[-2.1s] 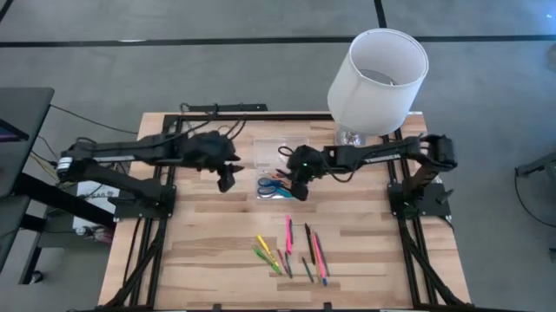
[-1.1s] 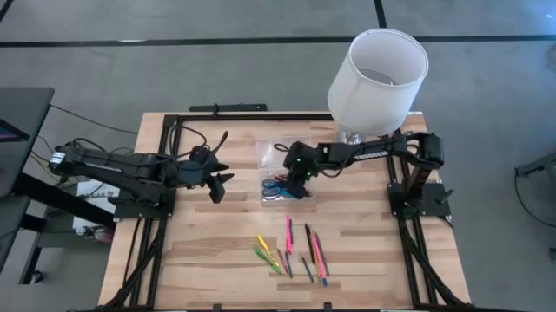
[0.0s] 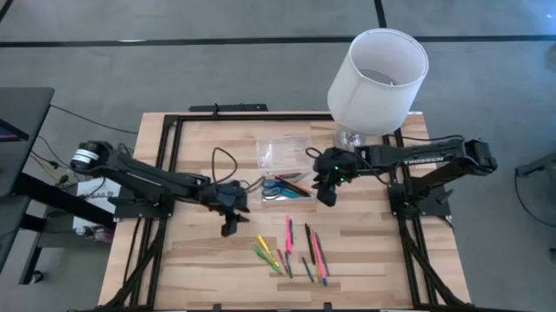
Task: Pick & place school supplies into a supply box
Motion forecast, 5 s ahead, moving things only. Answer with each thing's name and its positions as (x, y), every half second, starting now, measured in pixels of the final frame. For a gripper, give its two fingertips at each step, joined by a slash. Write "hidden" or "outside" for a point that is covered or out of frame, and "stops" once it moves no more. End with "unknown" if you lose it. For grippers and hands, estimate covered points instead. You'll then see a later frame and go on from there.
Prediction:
robot's left gripper: (251, 213)/(251, 221) (260, 240)/(256, 248) (262, 246)/(258, 254) (270, 253)/(266, 261) (266, 253)/(262, 261) (265, 251)/(261, 259) (267, 255)/(263, 262) (263, 252)/(261, 256) (253, 246)/(252, 249) (246, 243)/(246, 245) (258, 219)/(257, 220)
robot's right gripper: (312, 188)/(314, 182) (329, 200)/(331, 195) (341, 201)/(344, 195) (344, 209)/(345, 203) (348, 204)/(349, 198) (349, 203)/(350, 197) stops

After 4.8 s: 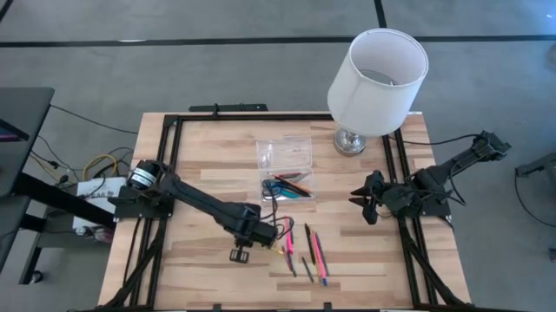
robot's left gripper: (250, 237)/(249, 238) (271, 192)/(271, 194) (284, 181)/(284, 183) (285, 174)/(285, 175) (286, 171)/(284, 178) (271, 180)/(270, 188) (269, 181)/(267, 189) (265, 185)/(262, 193) (245, 174)/(246, 182) (241, 174)/(242, 183) (242, 176)/(242, 184)
robot's right gripper: (349, 200)/(351, 194) (349, 199)/(351, 194) (348, 194)/(351, 190) (347, 190)/(350, 186) (347, 188)/(350, 184) (345, 196)/(347, 192) (334, 216)/(336, 213) (325, 244)/(327, 239) (326, 250)/(330, 246) (319, 252)/(323, 248) (319, 252)/(324, 249)

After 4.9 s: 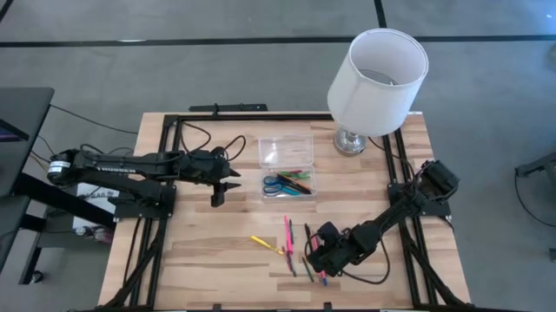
dark gray pencil: (322, 254) (322, 254) (323, 254) (325, 253) (328, 250) (331, 248) (335, 245) hidden hidden (328, 231) hidden
robot's right gripper: (319, 253)/(323, 250) (319, 253)/(324, 250) (321, 256)/(326, 253) (328, 257)/(333, 254) (329, 252)/(334, 248) (336, 244)/(337, 243) (339, 244)/(341, 243) (339, 243)/(339, 243) (335, 239)/(335, 239) (323, 232)/(323, 232) (307, 209)/(307, 209)

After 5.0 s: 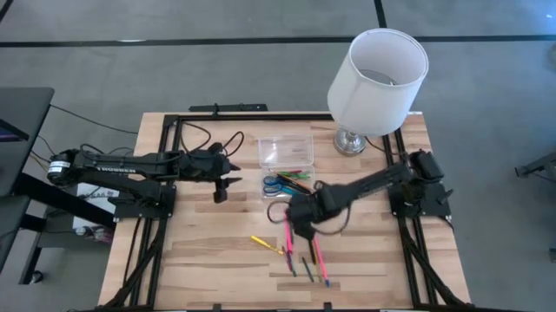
robot's left gripper: (242, 169)/(243, 178) (244, 168)/(245, 176) (243, 168)/(245, 176) (243, 168)/(245, 176) (246, 184)/(245, 192) (258, 205)/(256, 213) (268, 226)/(265, 233) (270, 240)/(267, 245) (267, 240)/(264, 245) (259, 234)/(259, 237) (260, 229)/(260, 231)
robot's right gripper: (307, 209)/(307, 209) (287, 177)/(287, 177) (294, 179)/(294, 178) (294, 182)/(295, 179) (291, 182)/(293, 176) (308, 176)/(310, 170) (335, 193)/(336, 187) (345, 198)/(346, 192) stops

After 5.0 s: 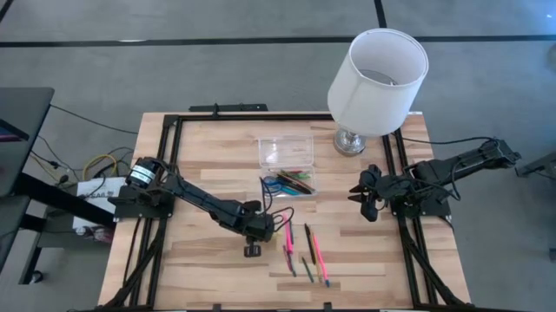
robot's left gripper: (260, 229)/(260, 231) (272, 208)/(272, 209) (278, 181)/(278, 183) (285, 179)/(285, 182) (285, 174)/(284, 182) (282, 169)/(281, 177) (280, 169)/(277, 177) (276, 167)/(273, 174) (273, 167)/(270, 174) stops
robot's right gripper: (348, 198)/(350, 193) (348, 198)/(350, 192) (348, 195)/(349, 189) (347, 192)/(349, 187) (337, 199)/(339, 195) (324, 233)/(325, 228) (316, 256)/(318, 252) (316, 264)/(320, 260) (323, 263)/(328, 260) (322, 262)/(327, 259) (328, 260)/(332, 258)

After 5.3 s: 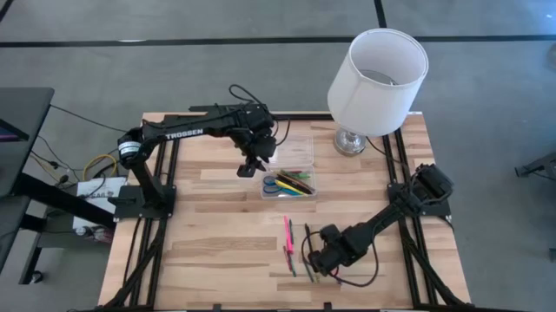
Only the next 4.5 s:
pink pencil with blue eraser: (330, 262) (333, 262) (336, 242) (338, 218) (317, 199) (296, 181) stops
robot's left gripper: (269, 163)/(266, 170) (268, 162)/(265, 169) (268, 162)/(266, 169) (267, 147)/(266, 155) (252, 137)/(254, 147) (246, 144)/(249, 153) (239, 145)/(244, 154) (239, 143)/(244, 152) (244, 158)/(248, 167) (251, 175)/(254, 183)
robot's right gripper: (333, 259)/(335, 259) (337, 257)/(337, 257) (338, 244)/(338, 244) (336, 213)/(336, 213) (313, 189)/(313, 189) (290, 177)/(290, 177) (292, 181)/(292, 181) (292, 182)/(293, 177) (290, 179)/(291, 173) (310, 184)/(310, 177)

